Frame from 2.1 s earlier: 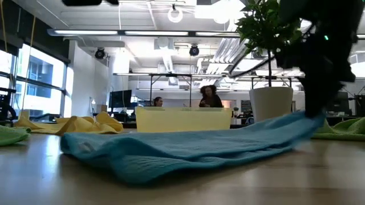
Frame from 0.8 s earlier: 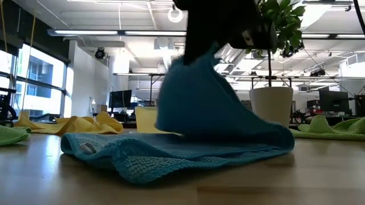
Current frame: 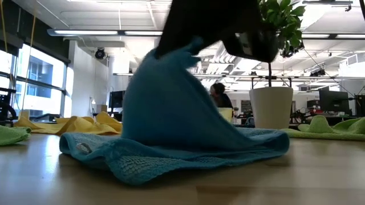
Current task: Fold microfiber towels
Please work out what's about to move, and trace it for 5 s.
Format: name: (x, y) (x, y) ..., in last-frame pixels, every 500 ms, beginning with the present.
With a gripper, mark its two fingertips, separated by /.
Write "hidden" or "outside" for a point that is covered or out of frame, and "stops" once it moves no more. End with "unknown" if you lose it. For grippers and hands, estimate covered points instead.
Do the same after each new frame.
blue microfiber towel: (169, 129) (163, 146) (163, 146) (162, 146) (161, 146) (160, 146) (158, 146) (152, 147) (145, 148) (142, 149) (142, 150)
robot's left gripper: outside outside outside (111, 40)/(106, 21) (167, 88)/(166, 77) (145, 127)/(132, 115) (109, 90)/(94, 79) (173, 111)/(170, 107) (111, 140)/(94, 136) (57, 117)/(33, 110) (113, 96)/(105, 90)
robot's right gripper: (162, 58)/(162, 59) (175, 25)/(191, 55) (255, 62)/(255, 65) (225, 117)/(224, 122) (231, 143)/(231, 146) (228, 142)/(229, 145) (223, 139)/(224, 143) (210, 134)/(215, 139) (211, 136)/(216, 141) (212, 132)/(217, 138) (224, 120)/(234, 128)

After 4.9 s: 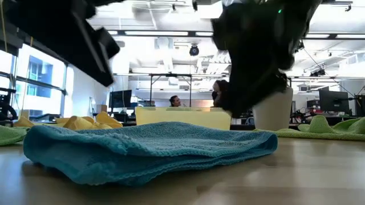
blue microfiber towel: (141, 150) (142, 150) (142, 149) (140, 135) (138, 117) (150, 102) (166, 100) (179, 109) (187, 115) (189, 123) (190, 129)
robot's left gripper: (113, 87)/(103, 81) (119, 94)/(112, 86) (116, 94)/(110, 84) (104, 30)/(98, 5) outside outside outside outside outside outside outside
robot's right gripper: (225, 112)/(233, 119) (202, 120)/(216, 131) (202, 140)/(212, 148) (204, 141)/(204, 141) (153, 84)/(153, 84) (160, 76)/(160, 76) (179, 85)/(179, 85) (191, 95)/(191, 95) (202, 98)/(202, 98) (199, 95)/(208, 96) (189, 57)/(197, 59)

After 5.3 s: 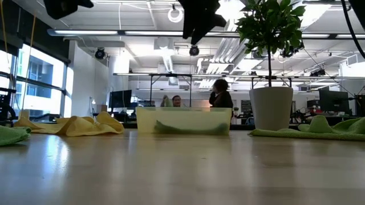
yellow microfiber towel: (74, 126) (74, 126) (74, 126) (75, 126) (84, 114) (94, 96) (102, 76) (105, 85) (127, 84) (173, 80) (180, 93)
robot's left gripper: (93, 6)/outside (81, 69)/(74, 69) (84, 103)/(75, 106) (79, 120)/(71, 124) (89, 120)/(89, 120) (113, 29)/(113, 29) outside (121, 11)/(121, 11) outside outside (134, 12)/(134, 12)
robot's right gripper: (186, 39)/(193, 44) (193, 18)/(198, 25) (193, 16)/(199, 22) (192, 19)/(198, 24) (190, 21)/(197, 25) (192, 20)/(194, 23) (142, 23)/(145, 30) (138, 61)/(147, 69) (136, 34)/(149, 44) (171, 56)/(181, 58) (227, 32)/(233, 37)

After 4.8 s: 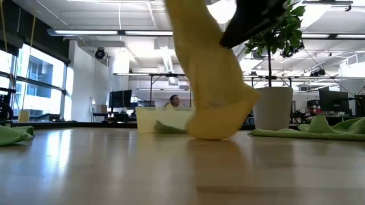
yellow microfiber towel: (212, 74) (132, 121) (125, 134) (125, 134) (126, 135) (131, 136) (139, 135) (143, 134) (156, 122) (166, 95) (172, 72)
robot's left gripper: outside (109, 58)/(109, 58) (72, 61)/(62, 58) (39, 26)/(20, 16) (34, 20)/(13, 11) (40, 61)/(19, 56) (55, 121)/(37, 123) (37, 150)/(18, 155) (28, 136)/(28, 136) (62, 4)/(62, 4) (111, 14)/(111, 14)
robot's right gripper: (222, 44)/(228, 46) (223, 38)/(230, 45) (201, 67)/(207, 73) (178, 122)/(176, 120) (178, 153)/(178, 149) (202, 151)/(202, 151) (215, 127)/(215, 127) (217, 127)/(217, 127) (218, 113)/(218, 113) (229, 21)/(229, 21) (237, 32)/(237, 32)

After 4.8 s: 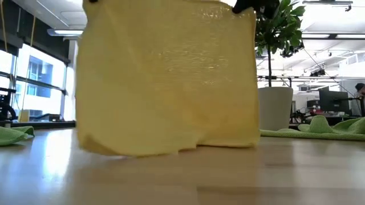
yellow microfiber towel: (167, 76) (179, 65) (185, 70) (179, 103) (193, 122) (198, 129) (197, 134) (190, 136) (187, 139) (188, 140) (191, 140)
robot's left gripper: (97, 5)/(97, 5) (125, 7)/(125, 7) (107, 16)/(107, 16) outside (83, 86)/(83, 86) (113, 109)/(113, 109) (120, 112)/(120, 112) (128, 111)/(128, 111) (124, 110)/(121, 113) (119, 118)/(105, 118) (106, 144)/(96, 146)
robot's right gripper: (234, 17)/(234, 17) (232, 13)/(232, 13) (259, 32)/(259, 32) (300, 54)/(300, 54) (285, 95)/(285, 95) (257, 101)/(257, 101) (256, 103)/(256, 103) (262, 105)/(263, 104) (265, 105)/(266, 104) (273, 80)/(278, 84) (281, 118)/(292, 124)

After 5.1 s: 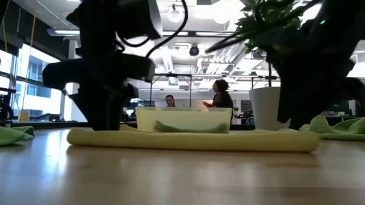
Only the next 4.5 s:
yellow microfiber towel: (192, 140) (216, 140) (216, 141) (218, 141) (236, 140) (244, 132) (252, 123) (238, 126) (210, 124) (178, 122)
robot's left gripper: (110, 144)/(101, 147) (124, 144)/(118, 145) (135, 131)/(131, 128) (164, 70)/(162, 63) outside outside outside outside outside outside
robot's right gripper: (278, 122)/(290, 127) (284, 133)/(294, 134) (292, 143)/(308, 147) (296, 150)/(306, 151) (316, 150)/(316, 150) (332, 105)/(332, 105) (272, 79)/(272, 79) (200, 112)/(200, 112) (176, 104)/(176, 104) (155, 94)/(155, 94)

